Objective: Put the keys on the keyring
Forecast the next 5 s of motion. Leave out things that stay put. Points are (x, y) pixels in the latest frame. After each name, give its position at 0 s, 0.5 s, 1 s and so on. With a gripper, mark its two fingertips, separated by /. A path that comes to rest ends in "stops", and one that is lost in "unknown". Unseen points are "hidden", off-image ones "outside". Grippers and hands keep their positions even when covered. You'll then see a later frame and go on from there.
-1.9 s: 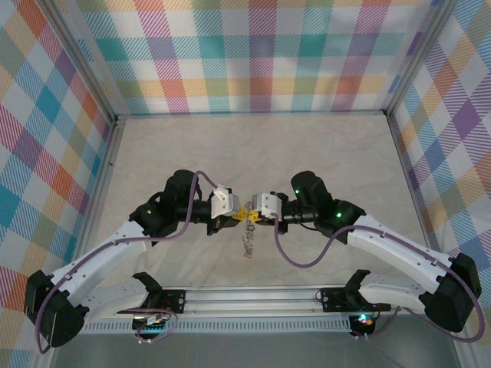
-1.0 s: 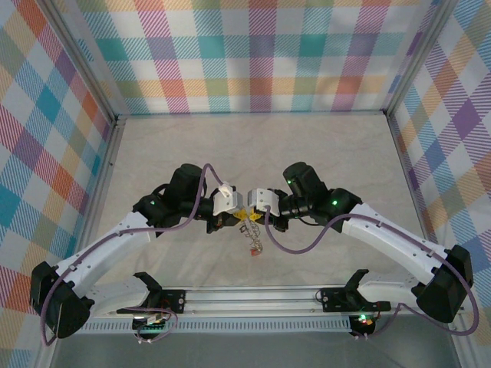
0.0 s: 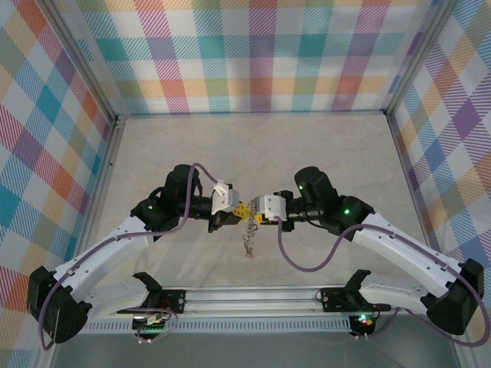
red-tagged key: (249, 255) (247, 256) (247, 257) (256, 251) (265, 246) (264, 248) (255, 252) (249, 254) (245, 257) stops

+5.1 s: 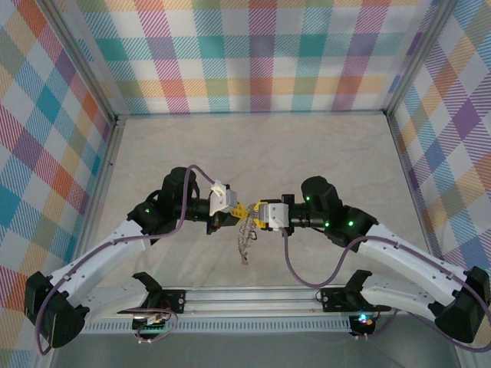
black-tagged key: (253, 235) (246, 236) (244, 234) (247, 228) (249, 228) (250, 228) (246, 232) (245, 237) (241, 235) (244, 235) (249, 234)
robot's left gripper: (247, 215)/(247, 215) (247, 215)/(247, 215) (246, 216)/(246, 217) (237, 212)/(238, 220) (239, 213)/(240, 218) (242, 211)/(243, 217) (240, 213)/(241, 219) (240, 210)/(241, 218) (243, 216)/(244, 224) (243, 219)/(243, 219) (249, 214)/(249, 214)
robot's right gripper: (255, 219)/(255, 210) (250, 220)/(250, 213) (249, 217)/(249, 217) (248, 212)/(248, 212) (247, 213)/(247, 213) (249, 214)/(249, 214) (249, 215)/(249, 215) (249, 221)/(249, 220) (248, 221)/(248, 221) (246, 221)/(246, 218) (255, 226)/(255, 220)

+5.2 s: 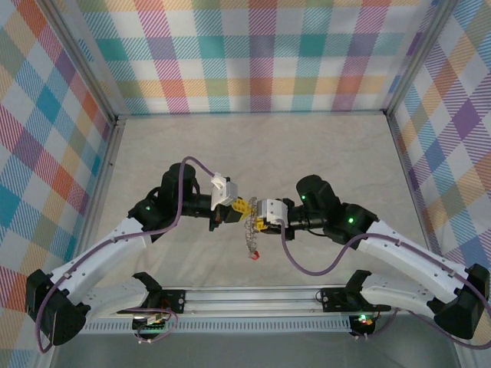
red-tagged key: (254, 255) (245, 254) (253, 255) (254, 254) (255, 254) (251, 253) (239, 254) (230, 254) (234, 255) (249, 256) (263, 257)
black-tagged key: (251, 233) (246, 226) (251, 228) (254, 228) (257, 227) (257, 228) (253, 231) (249, 234) (250, 235) (255, 234) (261, 232)
robot's left gripper: (251, 211)/(251, 211) (250, 212)/(250, 212) (251, 212)/(251, 213) (251, 213)/(251, 213) (252, 210)/(252, 210) (253, 210)/(253, 210) (252, 211)/(252, 211) (252, 213)/(252, 213) (251, 217)/(251, 217) (251, 220)/(251, 220) (253, 218)/(253, 225)
robot's right gripper: (255, 225)/(255, 221) (262, 216)/(263, 210) (257, 217)/(257, 211) (257, 214)/(257, 206) (257, 211)/(257, 211) (254, 214)/(255, 210) (253, 214)/(253, 211) (252, 219)/(252, 213) (250, 221)/(250, 217) (250, 224)/(250, 219) (252, 224)/(252, 224)

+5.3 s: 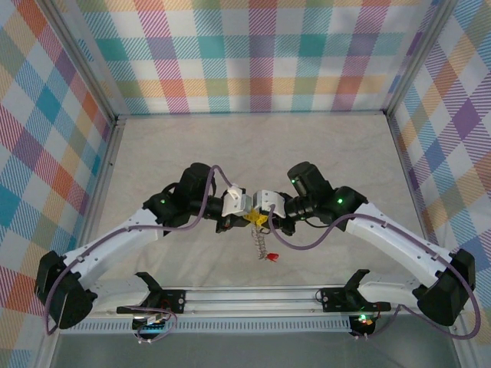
red-tagged key: (272, 257) (258, 257) (254, 257) (255, 257) (260, 257) (264, 258) (266, 259) (265, 257) (264, 256) (257, 255) (247, 253)
black-tagged key: (264, 232) (264, 233) (263, 232) (262, 231) (261, 231) (261, 231) (261, 231) (261, 230) (261, 230) (260, 229) (253, 227)
robot's left gripper: (257, 219)/(257, 219) (256, 219)/(256, 219) (258, 216)/(258, 216) (259, 213)/(259, 213) (258, 211)/(258, 211) (251, 210)/(251, 213) (253, 211)/(254, 219) (257, 211)/(258, 220) (258, 215)/(258, 215) (258, 215)/(258, 215) (253, 213)/(253, 213)
robot's right gripper: (257, 222)/(257, 222) (260, 222)/(261, 218) (260, 222)/(260, 215) (259, 221)/(259, 215) (257, 215)/(257, 214) (259, 215)/(259, 215) (266, 222)/(266, 222) (263, 219)/(263, 219) (263, 217)/(263, 217) (263, 215)/(262, 215) (261, 218)/(261, 211)

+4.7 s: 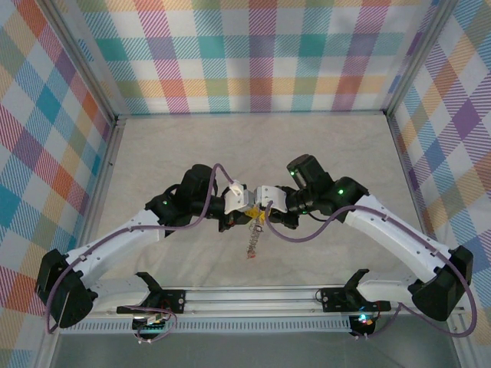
red-tagged key: (251, 255) (245, 251) (259, 252) (262, 248) (252, 250) (259, 253) (257, 250) (260, 258) (258, 255) (258, 253) (270, 256)
black-tagged key: (259, 229) (249, 225) (263, 225) (256, 220) (255, 222) (258, 225) (250, 222) (255, 232) (257, 231) (260, 230) (263, 232)
robot's left gripper: (258, 215)/(258, 215) (252, 208)/(252, 208) (254, 205)/(254, 206) (255, 206)/(255, 206) (256, 207)/(256, 207) (255, 207)/(256, 207) (253, 206)/(254, 214) (253, 212)/(253, 221) (256, 210)/(257, 219) (257, 212)/(257, 215) (256, 213)/(256, 213)
robot's right gripper: (262, 216)/(262, 215) (262, 220)/(262, 212) (259, 215)/(259, 207) (260, 210)/(261, 203) (259, 213)/(259, 205) (258, 212)/(258, 207) (259, 214)/(259, 214) (263, 215)/(263, 215) (261, 214)/(261, 214) stops

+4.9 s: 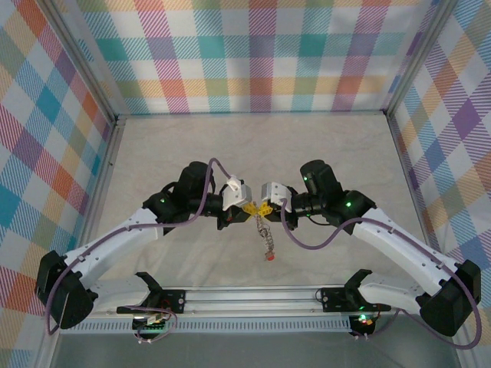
large metal keyring with small rings: (262, 227) (264, 228) (259, 222) (255, 222) (256, 219) (257, 222) stops
red-tagged key: (269, 257) (272, 253) (256, 251) (247, 251) (247, 248) (246, 251) (253, 257) (259, 255) (258, 255) (257, 254) (248, 255)
black-tagged key: (264, 232) (259, 233) (256, 226) (255, 227) (255, 225) (253, 225) (259, 230) (265, 229) (261, 228) (258, 226) (258, 225)

